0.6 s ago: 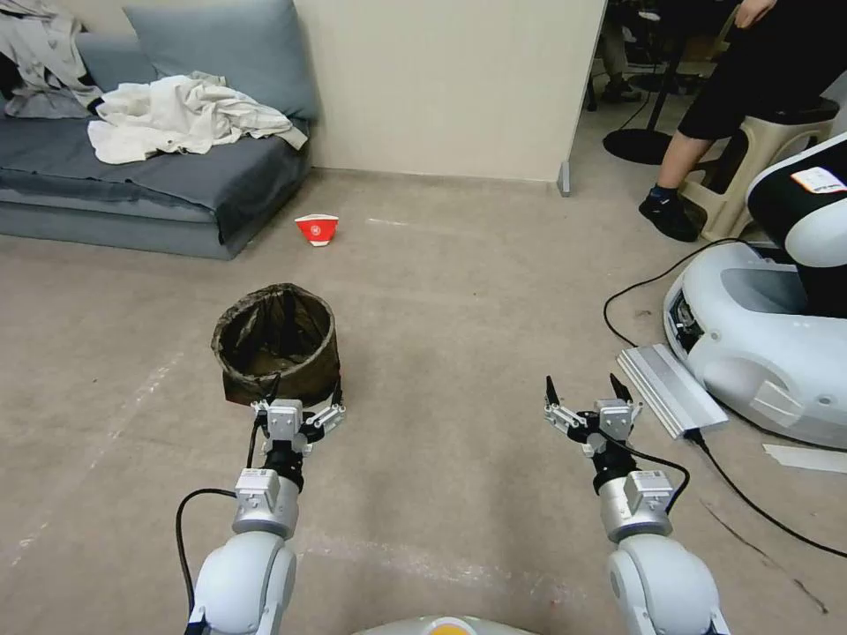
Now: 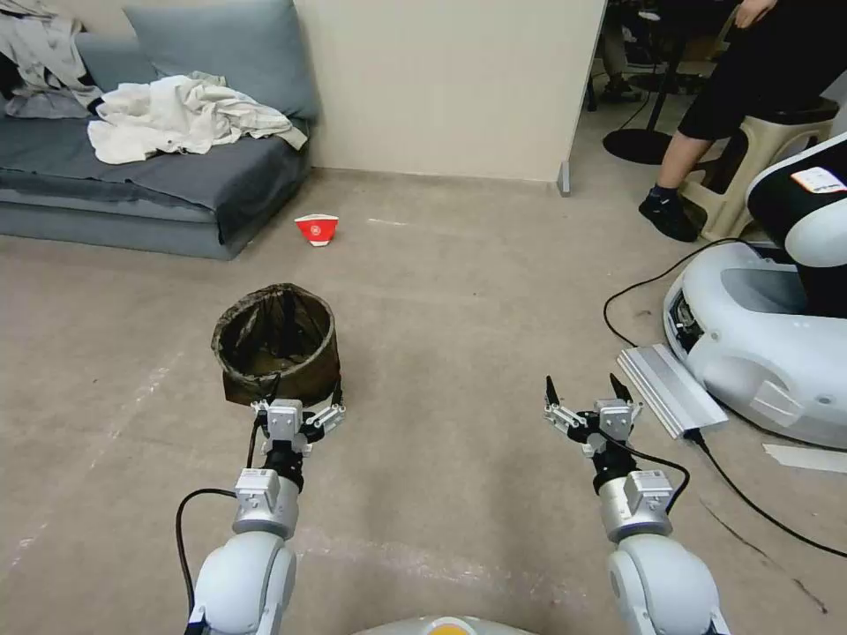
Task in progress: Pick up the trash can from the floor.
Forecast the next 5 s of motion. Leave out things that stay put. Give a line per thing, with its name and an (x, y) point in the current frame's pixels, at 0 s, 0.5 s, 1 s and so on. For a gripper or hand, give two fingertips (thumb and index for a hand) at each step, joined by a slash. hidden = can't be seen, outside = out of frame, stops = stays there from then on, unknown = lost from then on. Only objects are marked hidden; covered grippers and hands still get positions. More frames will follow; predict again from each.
trash can with dark liner: (279, 356) (279, 356) (279, 356) (279, 356) (279, 356) (288, 353) (322, 345) (347, 339) (352, 346) (348, 365) (343, 393)
person's hand: (738, 20)/(744, 28) (738, 20)/(744, 28) (738, 20)/(744, 28) (740, 21)/(745, 29) (741, 22)/(746, 30) (760, 24)/(765, 32) (802, 26)/(809, 34) outside outside outside outside
robot's left gripper: (281, 375)/(342, 378) (281, 375)/(342, 378) (277, 375)/(338, 378) (174, 379)/(257, 378) (196, 383)/(275, 381) (197, 385)/(277, 385) (196, 388)/(276, 388) (195, 390)/(275, 389) (187, 386)/(269, 385) (184, 385)/(266, 383) (180, 384)/(263, 381)
robot's right gripper: (611, 371)/(548, 373) (611, 371)/(548, 373) (614, 371)/(551, 373) (702, 372)/(620, 364) (659, 369)/(584, 366) (662, 373)/(588, 368) (662, 373)/(587, 368) (662, 375)/(587, 369) (661, 373)/(585, 368) (658, 373)/(583, 368) (646, 374)/(572, 369)

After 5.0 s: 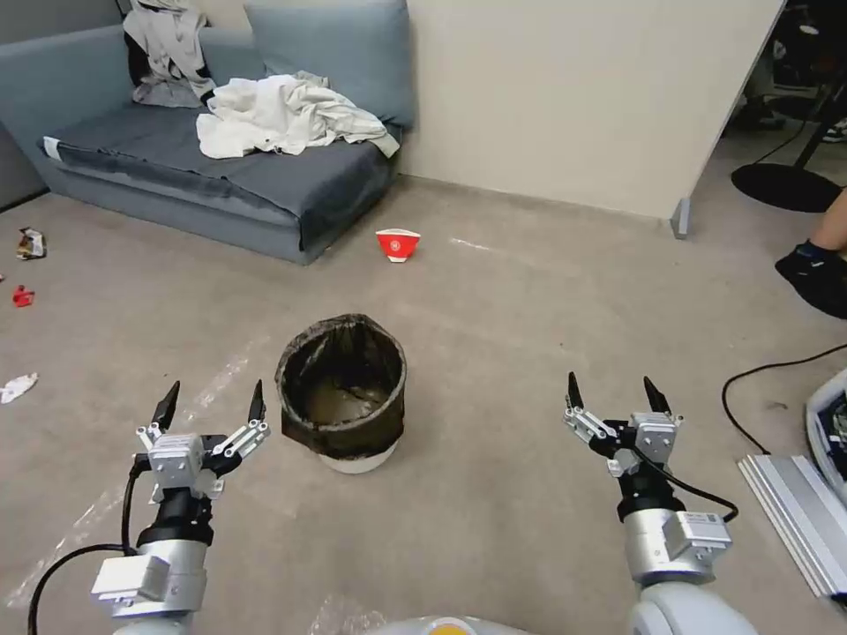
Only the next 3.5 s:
trash can with dark liner: (343, 393) (340, 404) (338, 415) (336, 422) (336, 422) (337, 422) (342, 422) (342, 396)
robot's left gripper: (180, 384)/(263, 381) (185, 378)/(263, 374) (222, 388)/(286, 381) (241, 415)/(297, 404) (257, 418)/(302, 410) (275, 423)/(291, 419) (282, 423)/(283, 423) (283, 395)/(284, 395)
robot's right gripper: (646, 374)/(572, 369) (643, 375)/(570, 371) (637, 387)/(566, 383) (637, 394)/(567, 390) (637, 395)/(566, 391) (627, 391)/(558, 388) stops

